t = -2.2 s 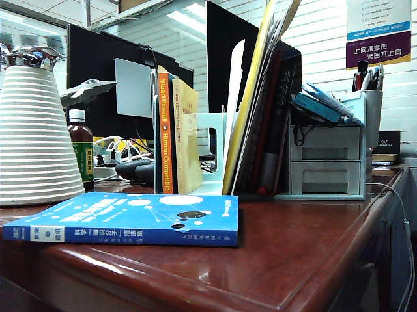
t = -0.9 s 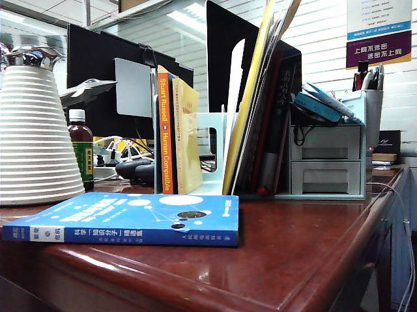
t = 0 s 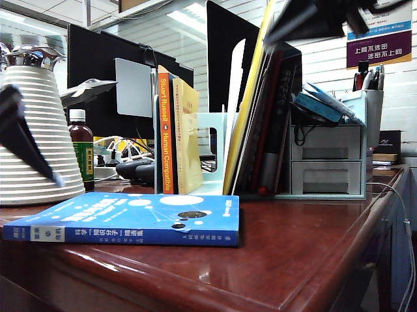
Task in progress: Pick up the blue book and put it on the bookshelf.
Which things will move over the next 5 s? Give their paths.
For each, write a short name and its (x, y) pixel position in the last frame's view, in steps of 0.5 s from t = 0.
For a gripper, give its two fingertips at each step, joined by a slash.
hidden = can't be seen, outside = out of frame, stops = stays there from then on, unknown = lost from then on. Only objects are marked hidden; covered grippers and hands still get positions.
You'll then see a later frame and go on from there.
blue book: (134, 218) (134, 218) (138, 217) (156, 211) (193, 187) (196, 133) (200, 134) (203, 132) (199, 116) (193, 94) (186, 95)
left gripper: (62, 184)/(0, 239) (73, 186)/(11, 243) (70, 202)/(22, 245) (71, 203)/(44, 228) (98, 149)/(93, 161) (131, 69)/(124, 83) (134, 66)/(126, 82) (134, 61)/(126, 78) (130, 29)/(121, 48) (125, 6)/(117, 22) (124, 5)/(116, 20)
right gripper: (265, 40)/(268, 45) (268, 61)/(273, 66) (268, 65)/(274, 70) (266, 61)/(272, 67) (260, 50)/(270, 61) (227, 25)/(262, 54) (171, 41)/(211, 57) (133, 50)/(185, 59) (137, 13)/(187, 18) (142, 0)/(176, 8) (147, 26)/(174, 28)

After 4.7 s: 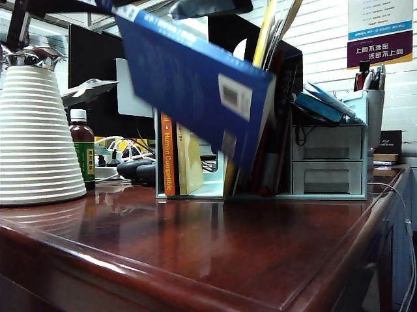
blue book: (190, 83) (184, 104) (187, 104) (194, 99) (197, 98) (206, 29) (206, 2) (200, 0) (212, 0) (206, 6) (207, 18)
left gripper: (124, 0)/(116, 14) (124, 8)/(116, 23) (126, 6)/(118, 22) (123, 1)/(119, 20) (108, 0)/(113, 26) outside outside outside outside outside outside
right gripper: (143, 0)/(171, 14) (150, 44)/(177, 37) (151, 63)/(175, 47) (153, 69)/(172, 53) (170, 70)/(181, 58) (187, 15)/(197, 13) outside outside outside (195, 0)/(210, 0) (197, 8)/(212, 7)

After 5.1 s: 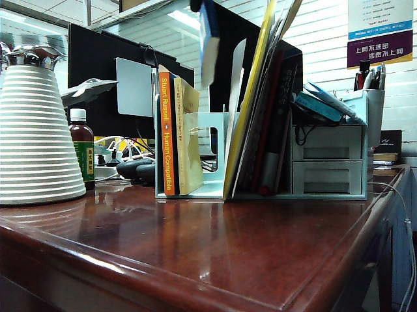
blue book: (207, 19) (207, 49) (208, 84) (199, 118) (190, 129) (190, 129) (190, 129) (191, 129) (196, 128) (208, 129) (208, 130)
left gripper: outside outside outside outside outside (123, 13)/(97, 25) (164, 56)/(128, 69) (192, 91)/(155, 102) (189, 107)/(171, 109) (211, 107)/(190, 115) (201, 76)/(183, 88)
right gripper: (197, 9)/(212, 8) (197, 40)/(215, 39) (199, 73)/(221, 74) (181, 74)/(220, 86) (173, 68)/(220, 78) outside outside outside outside outside outside

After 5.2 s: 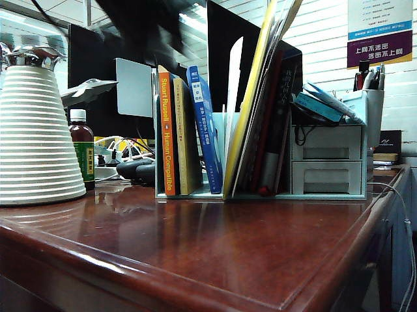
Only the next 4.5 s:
left gripper: (188, 53)/(173, 66) outside (83, 38)/(78, 44) (74, 103)/(70, 108) outside outside outside outside outside outside
right gripper: outside outside (381, 24)/(385, 28) (385, 64)/(389, 70) (384, 64)/(388, 70) (385, 64)/(389, 70) (386, 64)/(390, 70) (386, 64)/(390, 70) outside outside

